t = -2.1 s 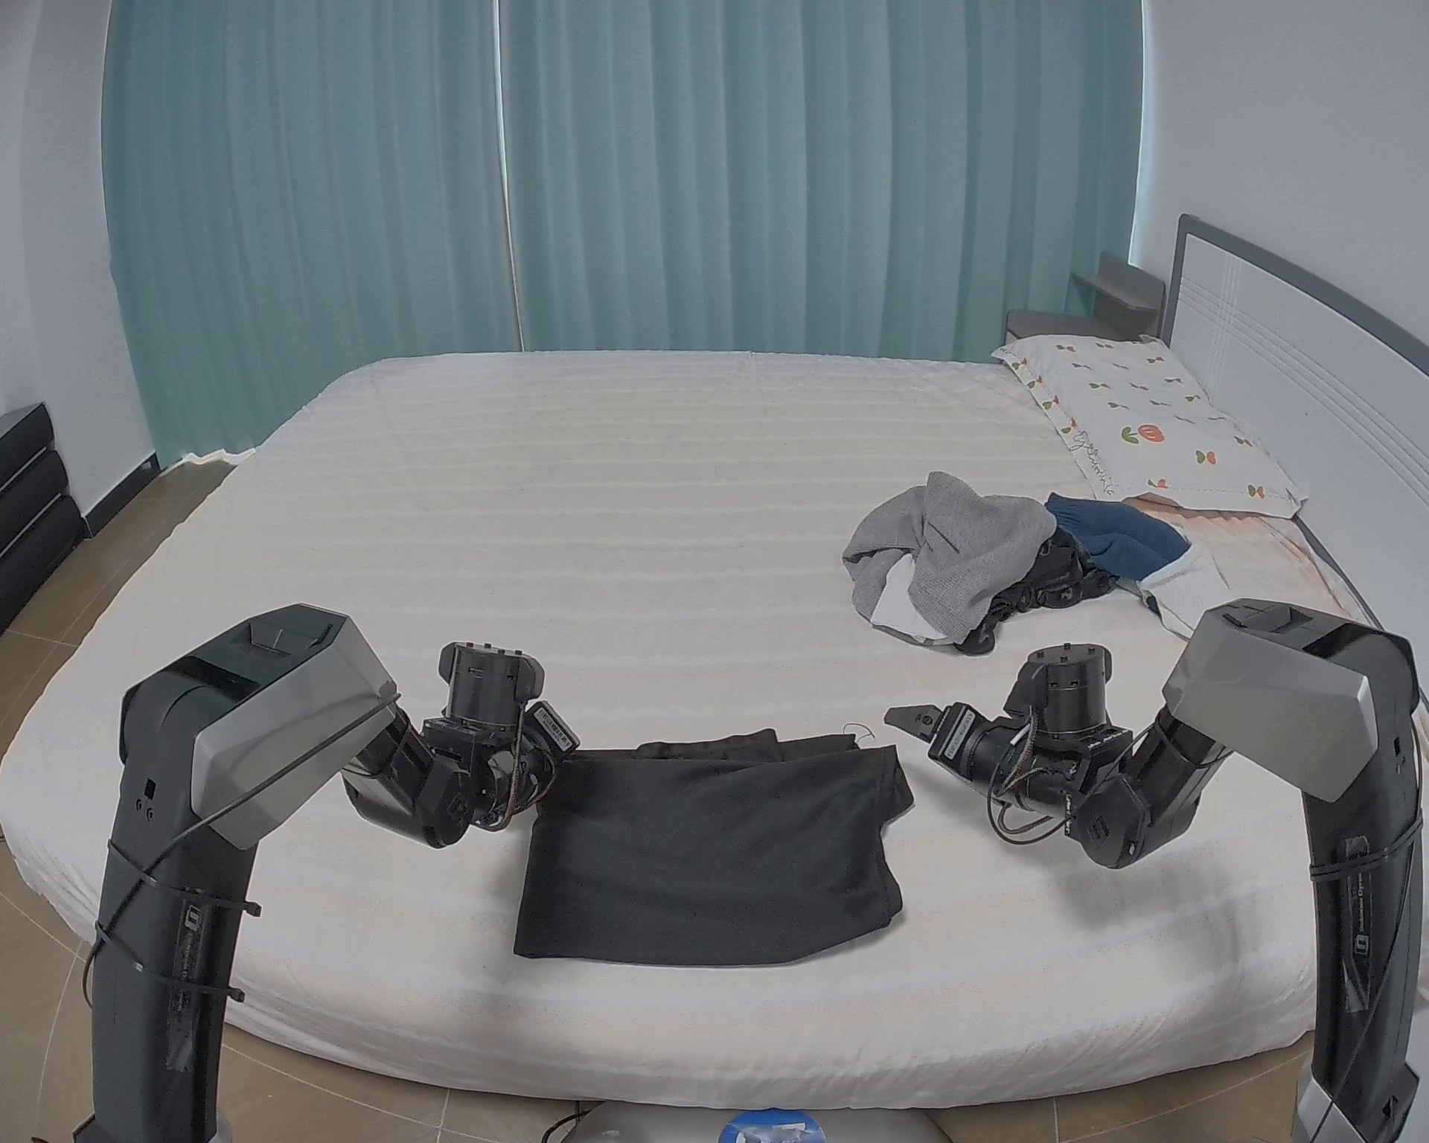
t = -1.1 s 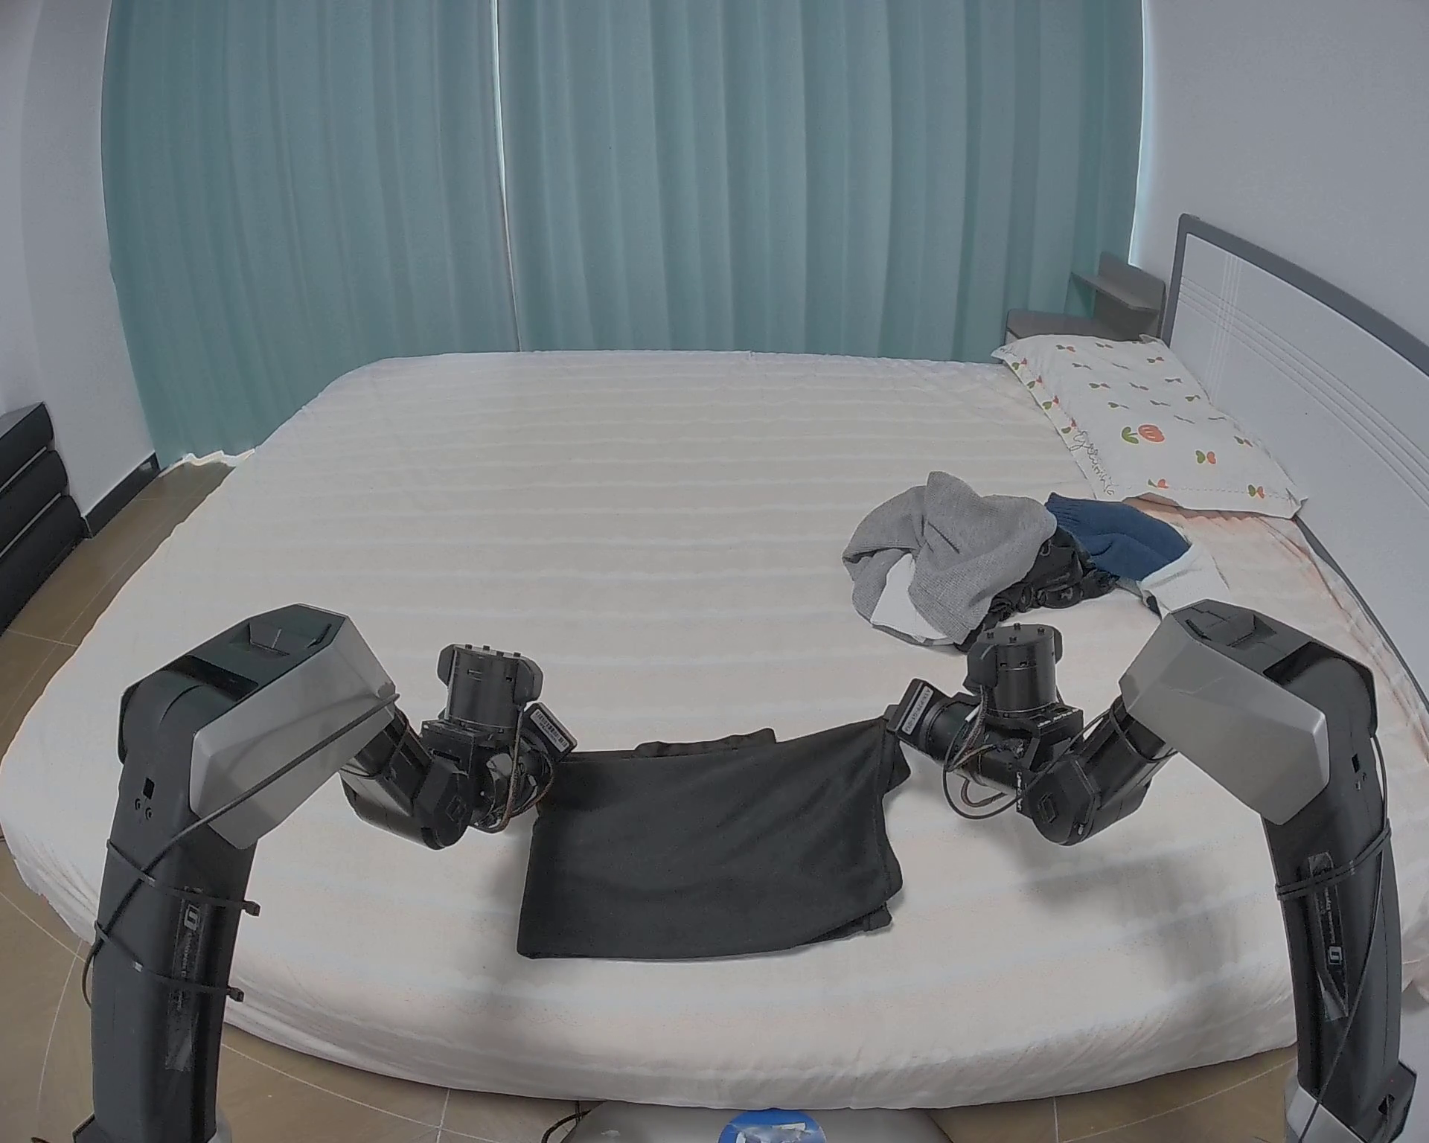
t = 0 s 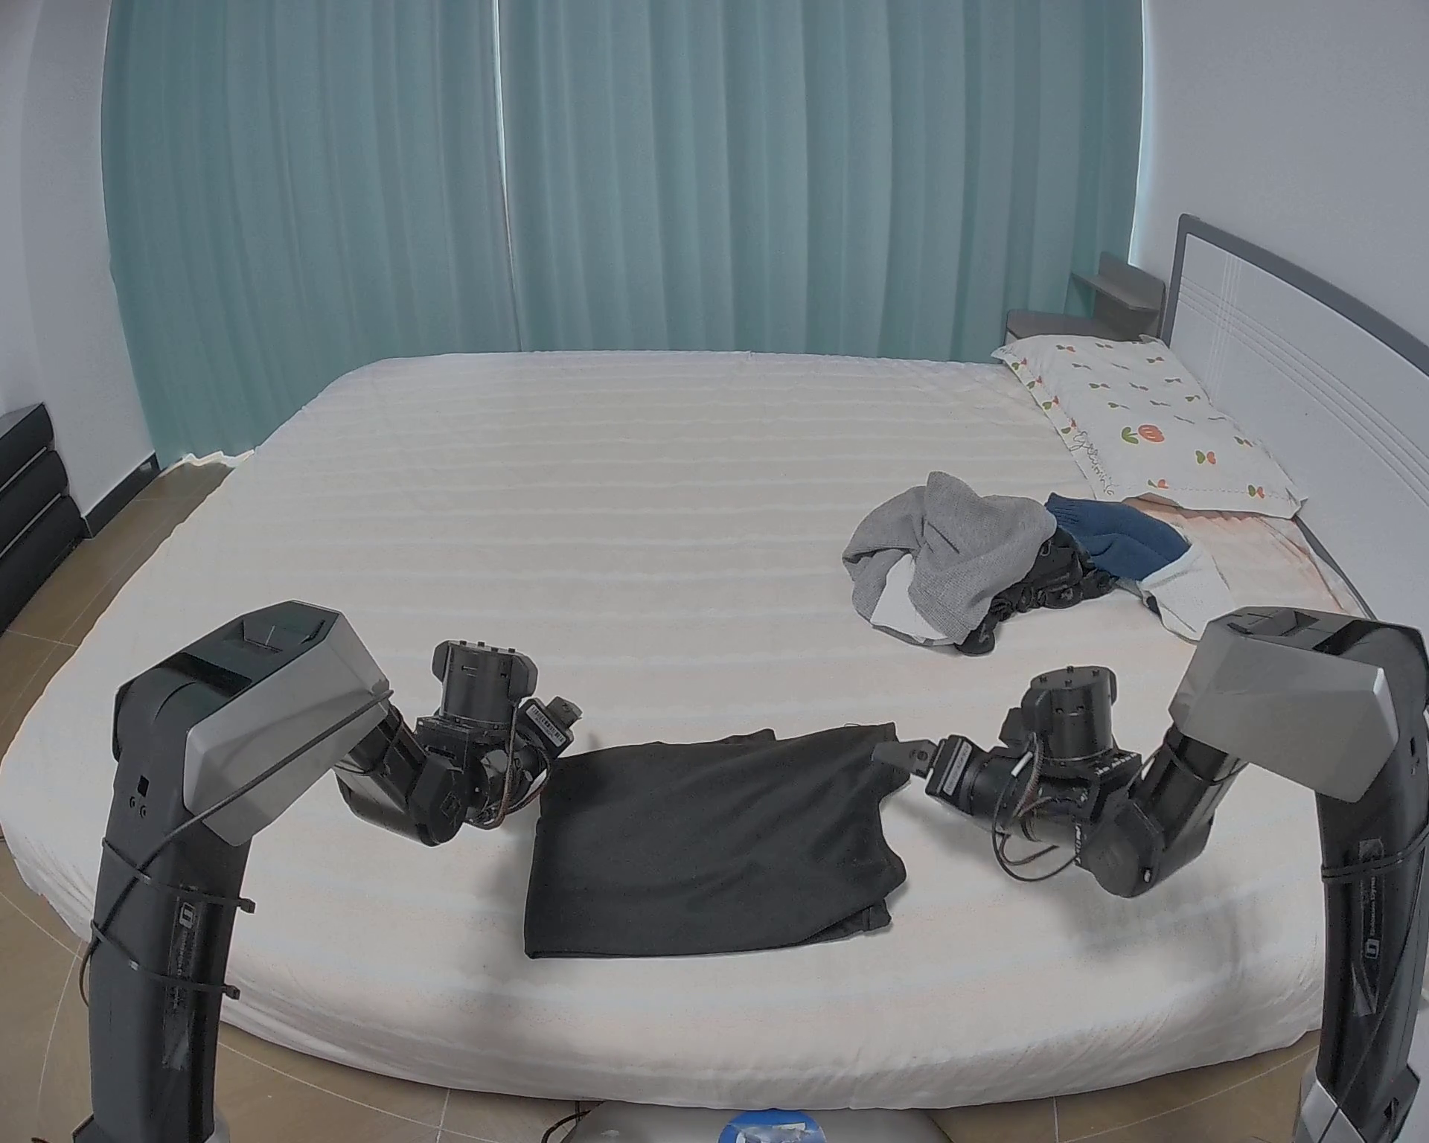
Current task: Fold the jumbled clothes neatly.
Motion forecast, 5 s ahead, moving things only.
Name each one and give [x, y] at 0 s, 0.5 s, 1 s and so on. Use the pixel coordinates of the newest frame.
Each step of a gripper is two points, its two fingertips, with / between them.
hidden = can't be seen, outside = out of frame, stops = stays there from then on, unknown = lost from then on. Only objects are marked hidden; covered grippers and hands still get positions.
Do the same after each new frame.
robot's left gripper: [506, 779]/[568, 716] [506, 777]/[566, 711] [505, 776]/[565, 710] [505, 776]/[565, 710] [516, 786]/[576, 718] [502, 829]/[576, 786] [528, 838]/[604, 798] [570, 817]/[594, 805] [577, 823]/[582, 821] stops
robot's right gripper: [881, 741]/[945, 783] [850, 834]/[920, 861] [892, 872]/[896, 873] [903, 880]/[907, 881] [880, 858]/[955, 882] [910, 775]/[966, 831] [920, 777]/[969, 837] stops

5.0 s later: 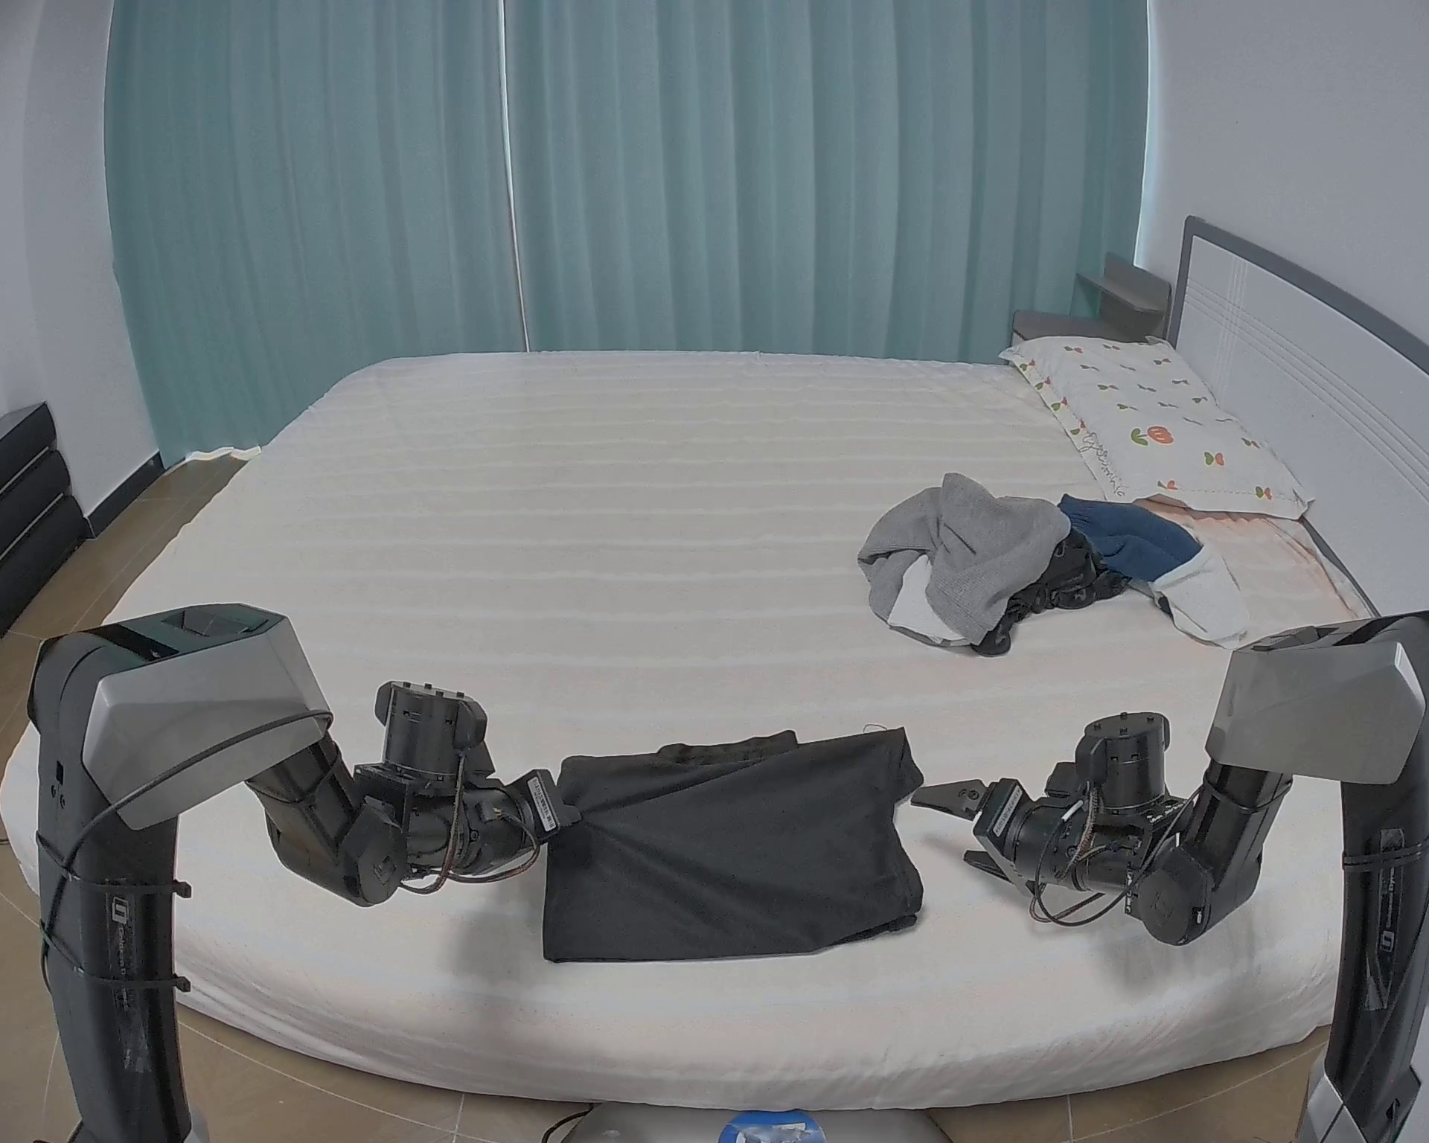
black folded shorts: [735, 848] [739, 855] [742, 860] [744, 865] [749, 869] [752, 874] stops
robot's left gripper: [569, 818]/[574, 816] [567, 819]/[572, 816] [567, 818]/[572, 816] [569, 821]/[574, 818] [573, 834]/[578, 832] [580, 844]/[587, 841] [535, 842]/[613, 802] [468, 761]/[554, 722] [314, 628]/[410, 577] [133, 609]/[228, 568] outside/[59, 710]
robot's right gripper: [919, 786]/[969, 844] [919, 784]/[968, 843] [919, 784]/[968, 843] [918, 778]/[966, 837] [913, 776]/[961, 834] [913, 777]/[962, 836] [911, 776]/[961, 834] [929, 741]/[993, 790] [1068, 669]/[1152, 692] [1264, 761]/[1348, 728] [1366, 904]/outside

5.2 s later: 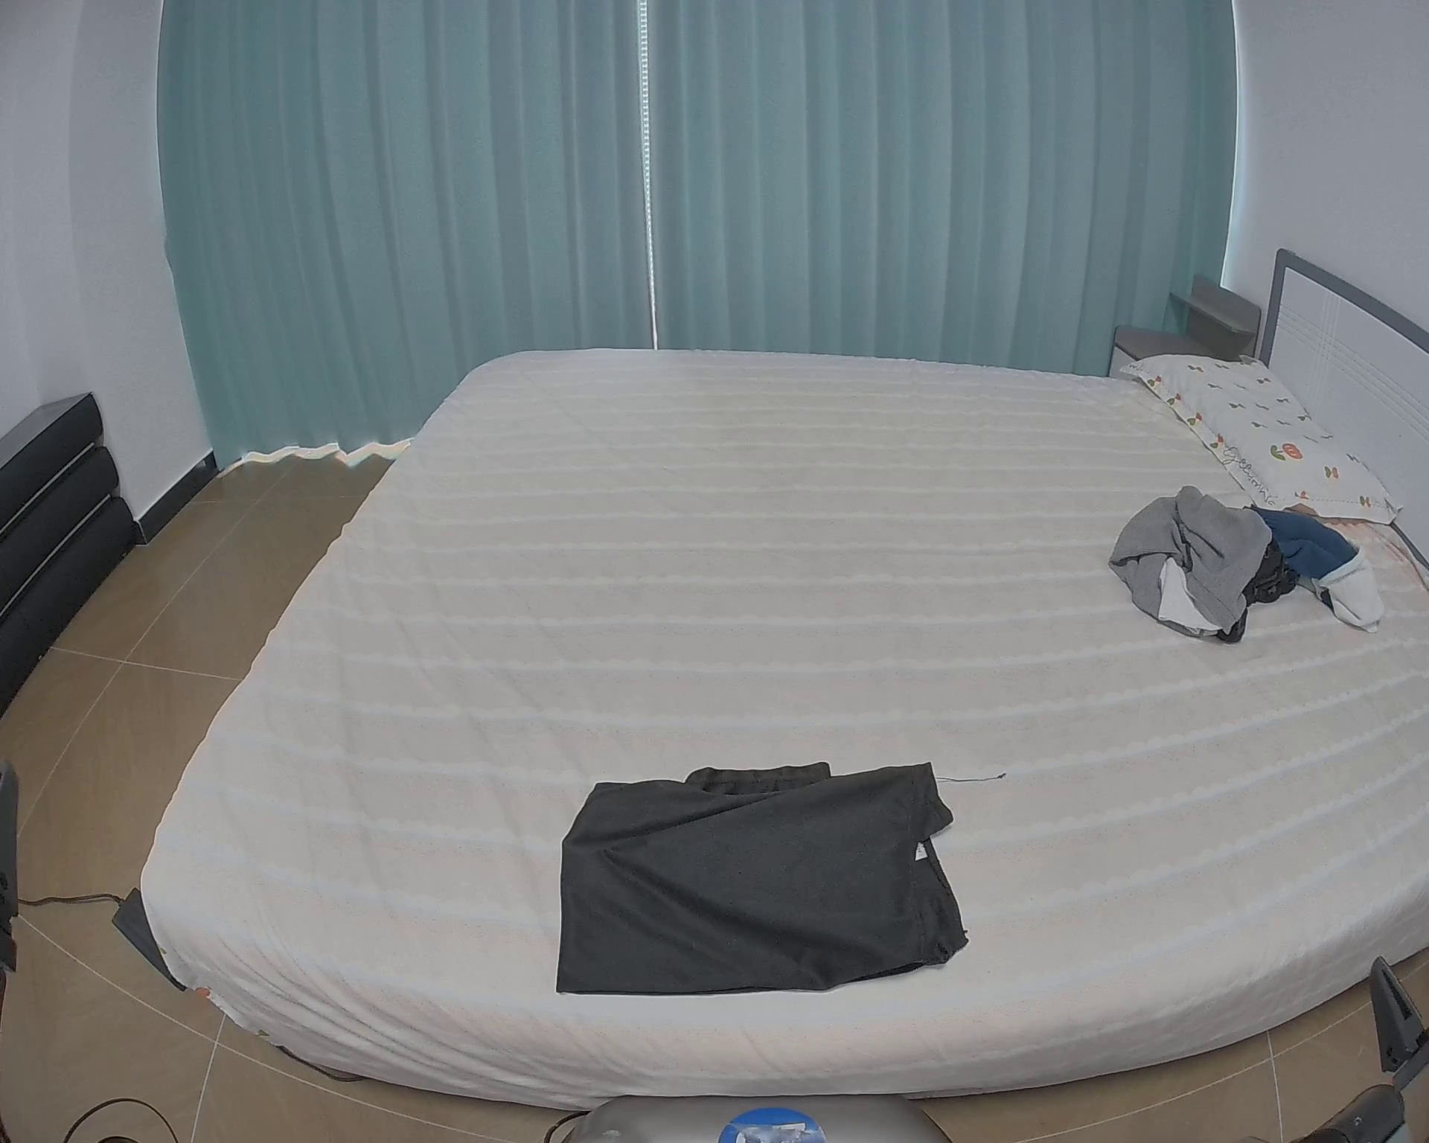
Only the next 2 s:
robot's left gripper: outside/[13, 769] outside outside/[51, 912] [43, 935]/[131, 974] [60, 947]/[155, 995]
robot's right gripper: [1385, 946]/outside outside [1350, 954]/outside [1340, 963]/[1416, 916] [1348, 954]/[1422, 908]

